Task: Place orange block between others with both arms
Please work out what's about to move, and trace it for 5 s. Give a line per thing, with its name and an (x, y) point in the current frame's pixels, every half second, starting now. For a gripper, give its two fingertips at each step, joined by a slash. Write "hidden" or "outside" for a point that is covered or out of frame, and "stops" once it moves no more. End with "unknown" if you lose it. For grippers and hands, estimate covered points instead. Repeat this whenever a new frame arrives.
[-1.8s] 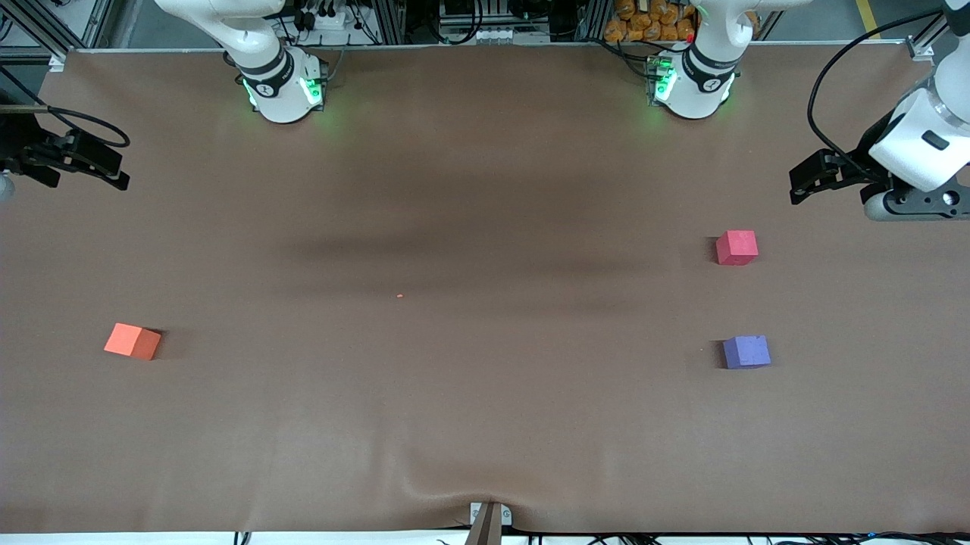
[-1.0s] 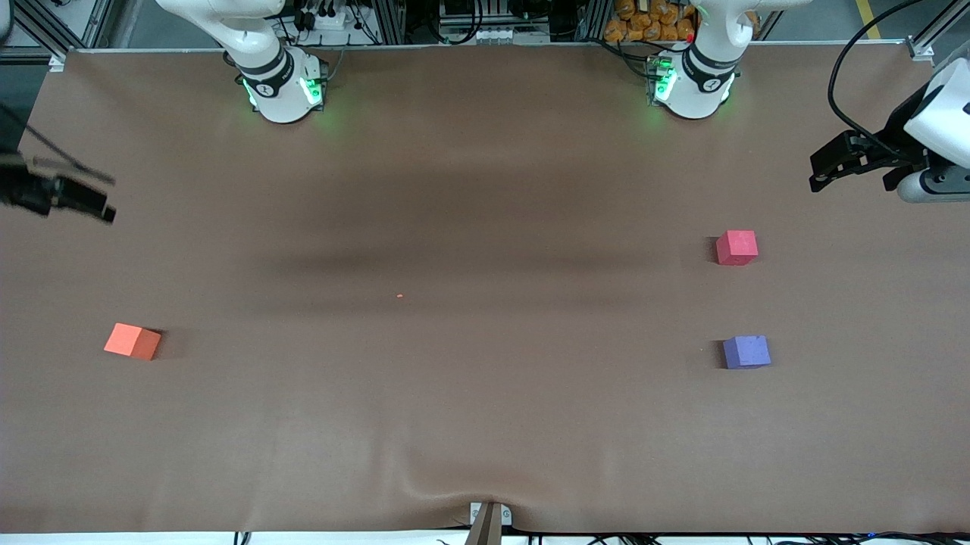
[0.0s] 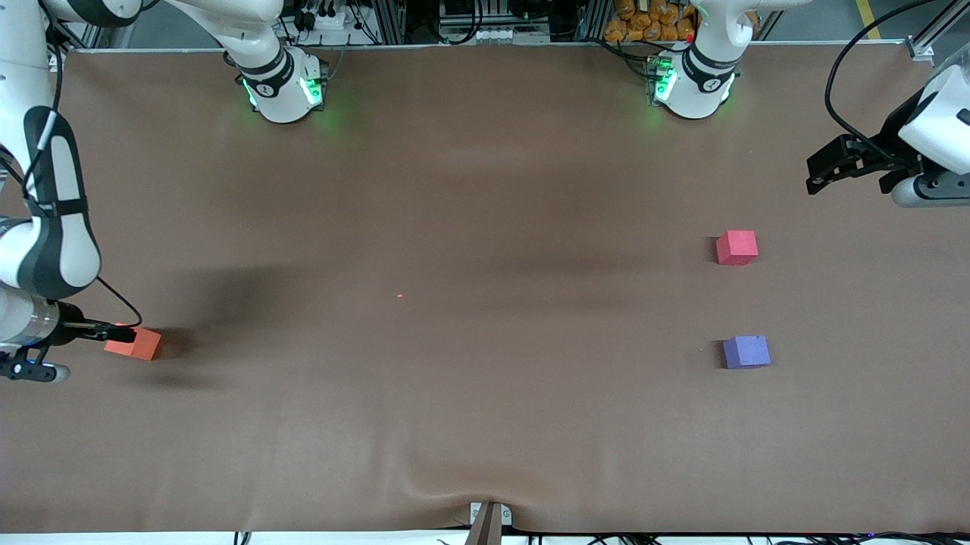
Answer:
orange block: (133, 341) (133, 341) (133, 341) (143, 340) (204, 337) (273, 329) (358, 313) (442, 297) (448, 294) (454, 292) (459, 289)
robot's right gripper: (86, 330)/(129, 337) (102, 334)/(143, 341) (102, 334)/(142, 341) (113, 341)/(142, 346) (158, 341)/(182, 341) (284, 331)/(310, 326) (384, 299)/(410, 296) (429, 292)/(454, 289) (444, 287)/(468, 286) (444, 291)/(473, 293) (420, 297)/(464, 301)

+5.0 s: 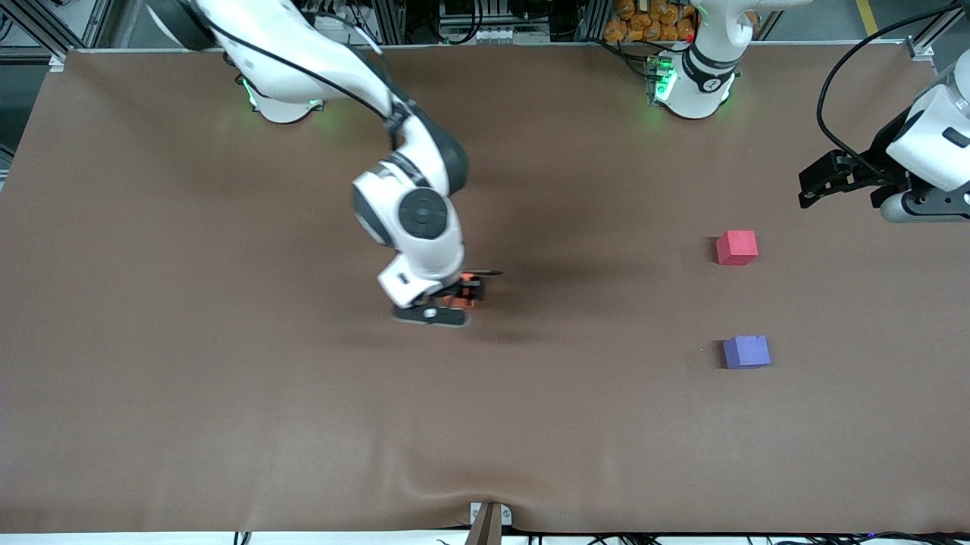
orange block: (459, 289) (459, 289) (459, 289) (459, 289) (459, 289) (459, 289) (459, 289) (459, 289) (459, 289) (541, 304) (627, 319)
robot's left gripper: (803, 203)/(869, 202) (785, 212)/(850, 212) (633, 253)/(688, 253) (500, 277)/(547, 276) (443, 285)/(485, 281) (444, 290)/(484, 285) (436, 288)/(476, 285) (437, 287)/(477, 286) (446, 288)/(470, 289) (490, 301)/(516, 298) (613, 320)/(641, 316)
robot's right gripper: (422, 296)/(466, 301) (283, 302)/(333, 306) (170, 268)/(228, 272) (83, 225)/(141, 223) (55, 199)/(116, 197) (62, 192)/(122, 189) (66, 192)/(126, 189) (74, 195)/(133, 191) stops

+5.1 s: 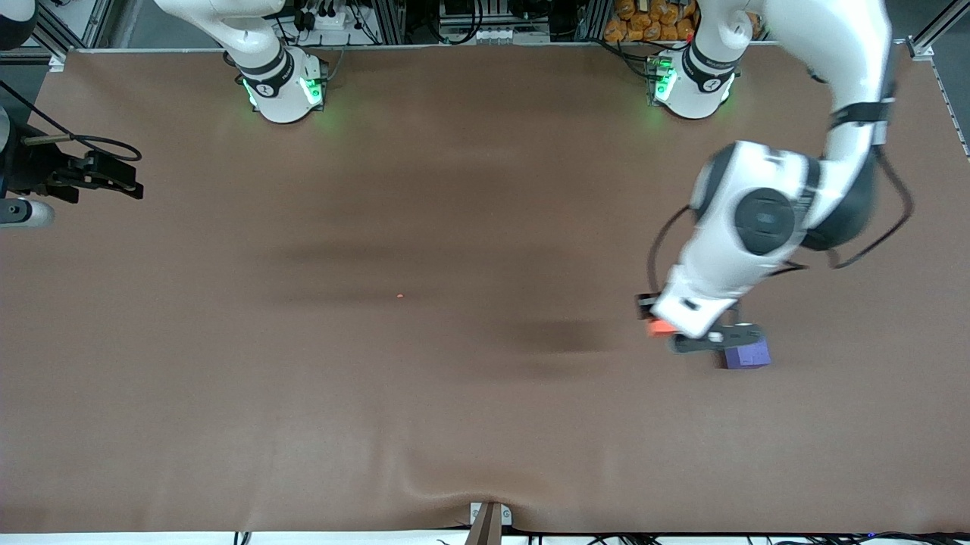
orange block: (665, 319) (721, 305) (751, 295) (750, 295) (744, 300) stops
robot's left gripper: (650, 317)/(678, 314) (730, 299)/(757, 298) (739, 292)/(763, 291) (738, 292)/(761, 290) (733, 298)/(756, 297) (729, 303)/(751, 302) (727, 302)/(749, 302) (725, 304)/(754, 304) (736, 316)/(777, 315) (767, 321)/(812, 319) (821, 290)/(877, 289)
robot's right gripper: (79, 196)/(139, 192) (83, 196)/(142, 192) (147, 194)/(207, 186) (147, 202)/(207, 196) (79, 205)/(139, 205) (56, 194)/(116, 194) (64, 191)/(124, 191) stops

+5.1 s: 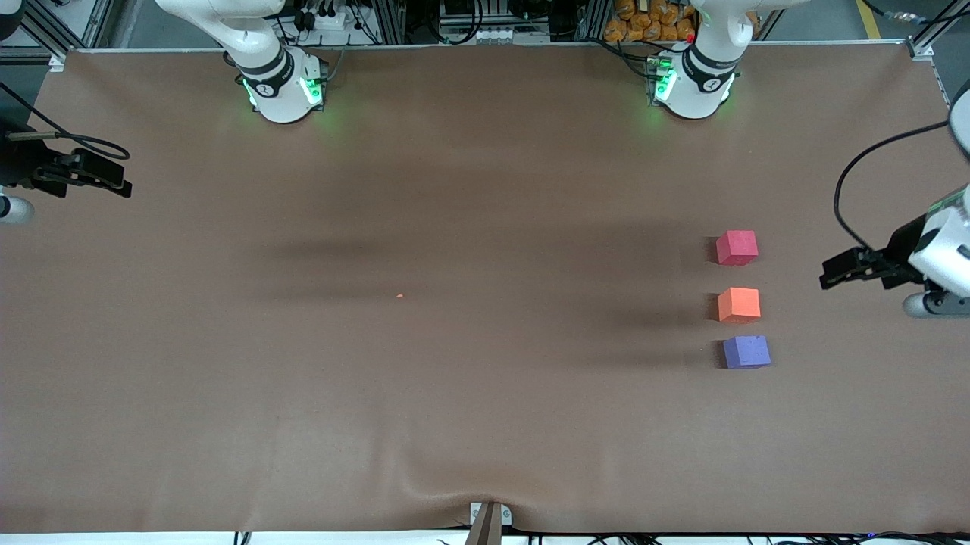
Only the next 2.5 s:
robot's left gripper: (824, 284)/(881, 283) (838, 241)/(901, 242) (849, 219)/(914, 219) (828, 208)/(892, 209) (824, 182)/(888, 180) (826, 181)/(890, 179)

